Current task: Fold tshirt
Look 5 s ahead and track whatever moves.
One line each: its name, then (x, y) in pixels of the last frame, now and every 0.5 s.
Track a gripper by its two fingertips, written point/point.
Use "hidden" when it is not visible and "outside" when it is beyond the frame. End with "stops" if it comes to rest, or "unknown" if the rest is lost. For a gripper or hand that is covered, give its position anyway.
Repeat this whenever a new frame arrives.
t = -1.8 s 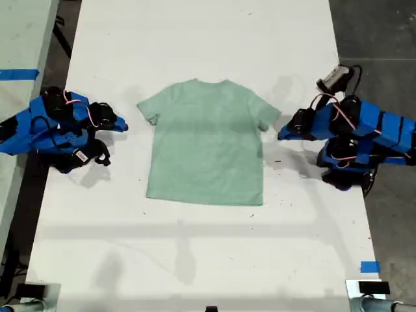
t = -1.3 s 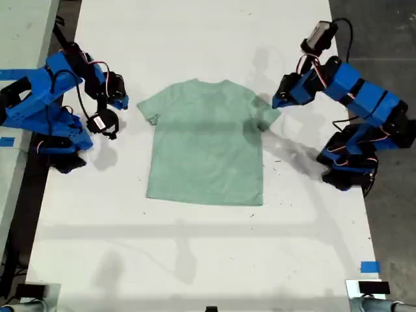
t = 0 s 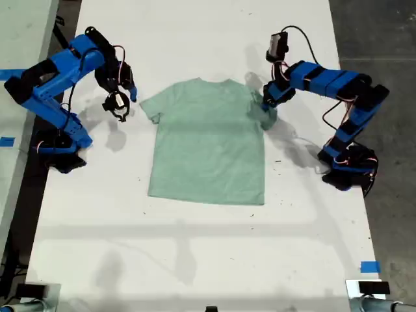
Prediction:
mint green t-shirt: (209, 141) (213, 140) (207, 141) (205, 142) (205, 142) (205, 142) (205, 142) (202, 140) stops
left gripper: (135, 101)/(126, 104) (136, 99)/(126, 103) (137, 99)/(127, 104) (138, 100)/(127, 105) (146, 98)/(132, 101) (164, 92)/(144, 96) (168, 98)/(148, 102) (164, 102)/(154, 104) (169, 101)/(166, 103) (184, 100)/(181, 102) (190, 108)/(181, 107)
right gripper: (264, 109)/(266, 109) (269, 104)/(272, 104) (237, 100)/(239, 101) (209, 115)/(211, 116) (203, 112)/(225, 114) (227, 109)/(255, 113) (239, 113)/(267, 118) (242, 113)/(270, 119) (243, 113)/(271, 120) (245, 115)/(273, 122) (246, 120)/(274, 126)

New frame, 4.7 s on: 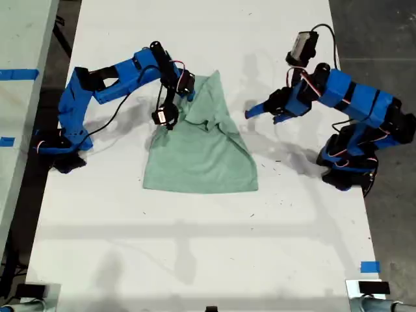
left gripper: (190, 100)/(187, 102) (190, 113)/(177, 111) (182, 130)/(160, 124) (175, 146)/(153, 141) (169, 158)/(147, 154) (169, 159)/(147, 155) (168, 160)/(147, 156) (169, 160)/(147, 156) (171, 160)/(148, 156) (170, 159)/(148, 155) (168, 161)/(153, 159)
right gripper: (246, 116)/(274, 122) (246, 123)/(274, 128) (246, 134)/(274, 136) (241, 155)/(268, 152) (238, 171)/(262, 165) (236, 168)/(252, 165) (235, 165)/(241, 164) (224, 165)/(234, 164) (207, 166)/(229, 165) (211, 160)/(240, 159) (225, 151)/(256, 153)

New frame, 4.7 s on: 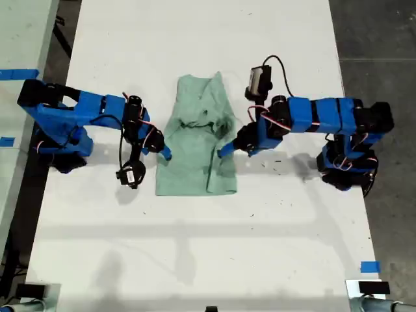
mint green t-shirt: (198, 138) (197, 138) (188, 141) (192, 140) (194, 140) (194, 140) (194, 140) (194, 140) (195, 139) (196, 138) (197, 134)
left gripper: (170, 159)/(148, 155) (168, 163)/(157, 162) (153, 158)/(150, 157) (172, 157)/(169, 157) (206, 162)/(194, 160) (192, 163)/(169, 157) (174, 167)/(151, 161) (180, 173)/(159, 168) (182, 176)/(170, 174) (180, 170)/(177, 170) (182, 156)/(179, 155)
right gripper: (218, 155)/(249, 155) (230, 149)/(261, 151) (235, 149)/(265, 151) (235, 148)/(265, 151) (235, 150)/(264, 153) (237, 150)/(266, 154) (217, 171)/(247, 171) (200, 182)/(226, 179) (203, 187)/(216, 184) (210, 179)/(213, 178) (211, 162)/(213, 161)

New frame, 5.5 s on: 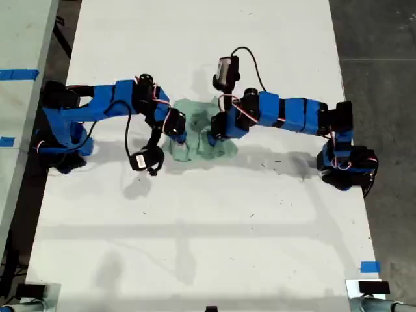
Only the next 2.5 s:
left gripper: (183, 142)/(180, 141) (171, 99)/(159, 102) (155, 87)/(136, 94) (141, 124)/(136, 128) (134, 132)/(133, 135) (133, 131)/(132, 134)
right gripper: (211, 144)/(214, 144) (223, 99)/(235, 106) (245, 83)/(266, 97) (270, 136)/(275, 141) (275, 147)/(276, 150) (275, 147)/(276, 150)

